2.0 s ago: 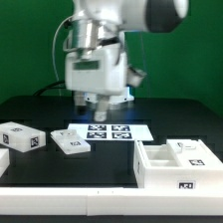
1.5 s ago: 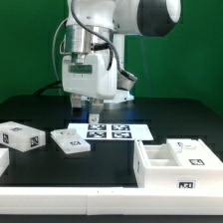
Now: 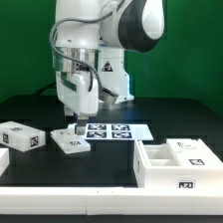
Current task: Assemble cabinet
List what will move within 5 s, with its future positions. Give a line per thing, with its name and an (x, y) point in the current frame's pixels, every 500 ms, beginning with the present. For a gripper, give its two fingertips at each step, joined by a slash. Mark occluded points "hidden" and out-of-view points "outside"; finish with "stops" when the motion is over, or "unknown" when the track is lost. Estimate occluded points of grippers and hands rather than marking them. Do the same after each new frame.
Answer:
gripper: (69, 124)/(79, 133) (68, 123)/(78, 132) (71, 124)/(82, 133) (69, 117)/(79, 124) (68, 111)/(78, 117) (58, 118)/(69, 124) (66, 136)/(76, 147) (65, 126)/(71, 137) (64, 128)/(70, 140) (68, 135)/(74, 149) (68, 136)/(73, 147)

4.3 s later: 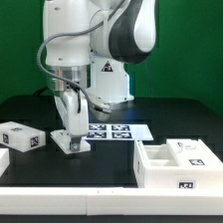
white cabinet door with handle: (70, 141) (70, 141) (70, 141) (71, 142) (71, 143) (72, 144) (72, 145) (78, 145) (107, 138) (125, 134) (144, 128)
gripper: (67, 134)/(74, 148) (68, 136)/(73, 147) (68, 136)/(73, 147) (72, 136)/(77, 147) (72, 135)/(78, 148) (68, 134)/(74, 148) (69, 137)/(72, 144) (72, 140)/(72, 141) (117, 130)/(118, 131) (119, 127)/(120, 128) (146, 121)/(146, 121)

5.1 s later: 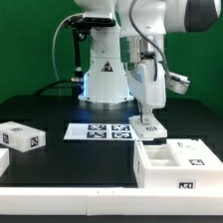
white cabinet door with handle: (148, 127) (147, 130) (146, 133) (143, 136) (145, 140) (152, 146) (155, 149) (158, 151) (159, 153) stops
white cabinet body: (178, 167) (177, 166) (176, 166) (174, 165) (173, 165) (174, 164) (174, 163) (175, 164) (176, 165) stops
gripper: (145, 121)/(146, 122) (143, 122)/(144, 123) (143, 127)/(144, 127) (139, 130)/(139, 131) (141, 132)/(142, 133) (151, 140)/(152, 141) (152, 141)/(153, 142) (157, 146)/(158, 147) (156, 146)/(158, 148) (158, 128)/(167, 135) (152, 124)/(174, 130)

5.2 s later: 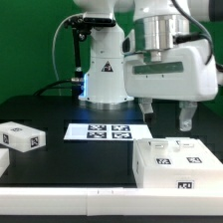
white cabinet door with handle: (159, 153) (159, 153) (159, 153) (159, 153) (159, 153) (159, 153) (159, 153) (159, 153) (159, 153) (158, 153) (156, 132)
white cabinet body: (176, 166) (176, 166) (176, 166) (176, 166) (176, 166) (176, 166) (176, 166) (177, 166) (177, 167) (176, 166) (173, 147)
gripper: (152, 123)/(182, 128) (145, 123)/(186, 127) (146, 121)/(193, 122) (138, 125)/(182, 125) (140, 129)/(183, 130) (138, 130)/(180, 131) (142, 140)/(184, 142) (144, 152)/(186, 155) (150, 154)/(179, 156) (159, 155)/(171, 155) (162, 120)/(174, 121)

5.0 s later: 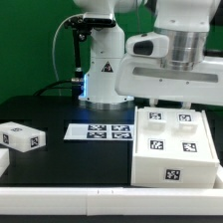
white cabinet door with handle: (156, 132) (147, 125) (144, 119) (147, 114) (135, 116) (129, 117) (133, 120) (138, 123) (142, 128) (147, 134) (151, 140)
white cabinet body: (173, 147) (164, 139) (161, 128) (164, 123) (151, 124) (145, 123) (150, 123) (154, 126) (159, 129) (163, 135) (167, 141)
gripper: (162, 120)/(174, 121) (158, 108)/(170, 109) (151, 98)/(164, 99) (160, 79)/(173, 80) (147, 80)/(160, 82) (142, 82)/(155, 84) (138, 80)/(151, 81) (146, 82)/(159, 81) (145, 87)/(157, 86) (151, 94)/(165, 95) (161, 98)/(174, 99)

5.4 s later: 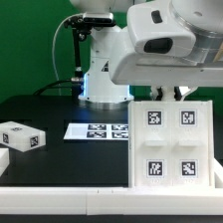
white cabinet door with handle: (155, 144) (155, 150) (154, 154) (153, 156) stops
white cabinet body: (171, 146) (171, 150) (171, 152) stops
gripper: (159, 99)/(173, 99) (161, 100)/(175, 100) (163, 103)/(178, 103) (138, 85)/(188, 87) (101, 75)/(149, 74) (92, 83)/(140, 78) (69, 93)/(113, 86) (50, 105)/(91, 96) (35, 114)/(73, 107) (15, 122)/(50, 115) (12, 124)/(46, 117)

